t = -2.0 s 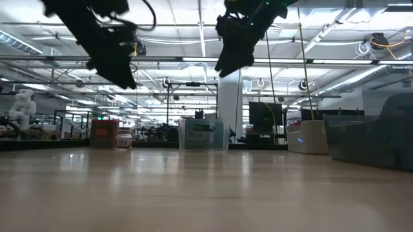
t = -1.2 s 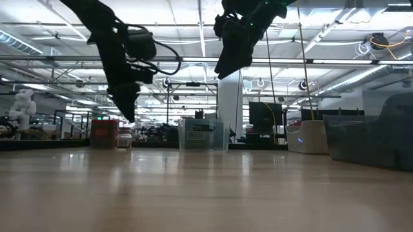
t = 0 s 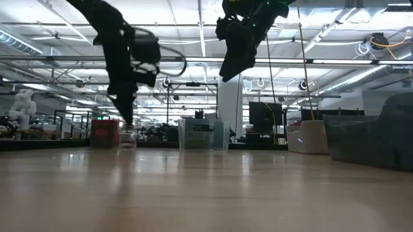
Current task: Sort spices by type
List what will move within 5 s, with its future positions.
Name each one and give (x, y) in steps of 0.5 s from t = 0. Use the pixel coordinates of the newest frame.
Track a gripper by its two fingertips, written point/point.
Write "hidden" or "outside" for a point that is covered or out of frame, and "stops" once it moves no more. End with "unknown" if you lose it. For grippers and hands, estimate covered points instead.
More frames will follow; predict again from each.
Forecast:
small glass spice jar: (127, 137) (133, 139) (133, 139) (133, 139) (139, 137) (168, 123) (195, 117) (205, 135) (201, 140) stops
robot's left gripper: (131, 124)/(130, 127) (138, 117)/(137, 118) (137, 129)/(135, 131) (136, 143)/(134, 146) (137, 145)/(136, 145) (171, 136)/(168, 134) (207, 116)/(203, 112) (212, 142)/(208, 142) (208, 146)/(203, 149) (195, 123)/(188, 126) (136, 98)/(130, 100)
robot's right gripper: (221, 75)/(224, 80) (221, 75)/(224, 81) (223, 75)/(225, 81) (223, 75)/(225, 81) (223, 75)/(226, 81) (231, 78)/(233, 84) (229, 75)/(230, 80) (228, 75)/(230, 80) (228, 75)/(230, 80) (228, 76)/(230, 80) (223, 67)/(225, 72)

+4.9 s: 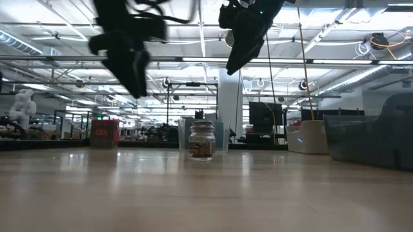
small glass spice jar: (202, 140) (202, 140) (202, 140) (202, 140) (202, 140) (202, 140) (236, 109) (271, 78) hidden hidden hidden
robot's left gripper: (149, 98)/(141, 100) (138, 82)/(140, 75) (141, 84)/(144, 78) (143, 79)/(145, 74) stops
robot's right gripper: (228, 69)/(229, 74) (209, 58)/(206, 69) (199, 108)/(194, 113) (199, 121)/(195, 125) (201, 139)/(198, 141) (200, 138)/(198, 140) (208, 107)/(205, 111) (263, 67)/(263, 68) (300, 110)/(305, 110) (300, 126)/(306, 126) (300, 141)/(306, 140)

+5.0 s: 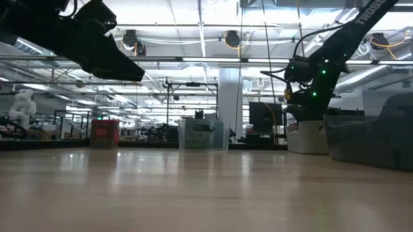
robot's left gripper: (143, 79)/(145, 74) (143, 79)/(145, 74) (144, 78)/(146, 72) (150, 48)/(139, 30) outside outside outside outside outside outside (160, 112)/(139, 113)
robot's right gripper: (300, 141)/(306, 140) (299, 139)/(306, 138) (296, 119)/(304, 119) (263, 70)/(264, 80) (241, 14)/(231, 33) (230, 49)/(223, 63) (230, 34)/(222, 50) (230, 35)/(221, 50) (231, 35)/(222, 50) (231, 37)/(222, 51) (244, 62)/(234, 74)

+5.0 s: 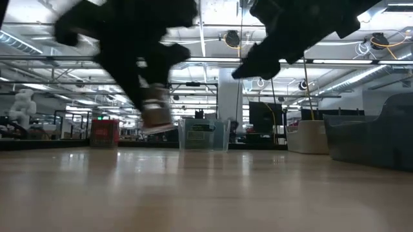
small glass spice jar: (156, 110) (200, 119) (199, 135) (209, 141) (209, 141) (209, 141) (209, 141) (211, 141) (211, 141) (221, 136) (250, 86)
robot's left gripper: (160, 112)/(139, 113) (202, 118)/(196, 116) (200, 137)/(196, 136) (192, 114)/(186, 111) (158, 53)/(154, 43) (145, 56)/(141, 42) (144, 58)/(138, 46) stops
robot's right gripper: (244, 62)/(234, 74) (251, 97)/(246, 100) (253, 100)/(248, 103) (253, 100)/(249, 104) (236, 88)/(235, 94) (218, 102)/(217, 106) (205, 122)/(204, 126) (211, 135)/(210, 136) (209, 134)/(209, 135) (219, 128)/(218, 129) (247, 81)/(247, 84)

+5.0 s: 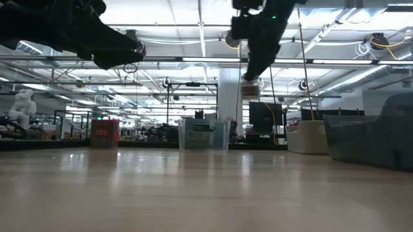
small glass spice jar: (250, 86) (286, 93) hidden hidden hidden hidden hidden hidden hidden hidden hidden
robot's right gripper: (247, 81)/(247, 84) (282, 88)/(285, 90) (300, 103)/(304, 104) (314, 132)/(318, 132) (312, 140)/(317, 139) (309, 141)/(315, 140) (311, 142)/(318, 141) (312, 142)/(318, 141) (309, 130)/(315, 129) (307, 123)/(313, 123) (309, 122)/(314, 121)

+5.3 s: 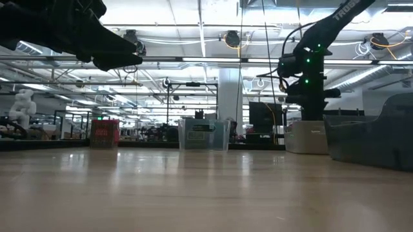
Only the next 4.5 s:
robot's left gripper: (143, 60)/(137, 49) (143, 60)/(137, 49) (143, 61)/(136, 50) (143, 61)/(136, 51) (143, 60)/(137, 49) (142, 62)/(136, 43) (123, 37)/(105, 1) outside outside outside
robot's right gripper: (313, 125)/(313, 125) (319, 129)/(319, 129) (318, 136)/(318, 136) (318, 124)/(318, 124) (284, 95)/(284, 95) (272, 65)/(272, 65) (273, 21)/(273, 21) (269, 45)/(269, 45) (255, 32)/(255, 32) (258, 34)/(258, 34)

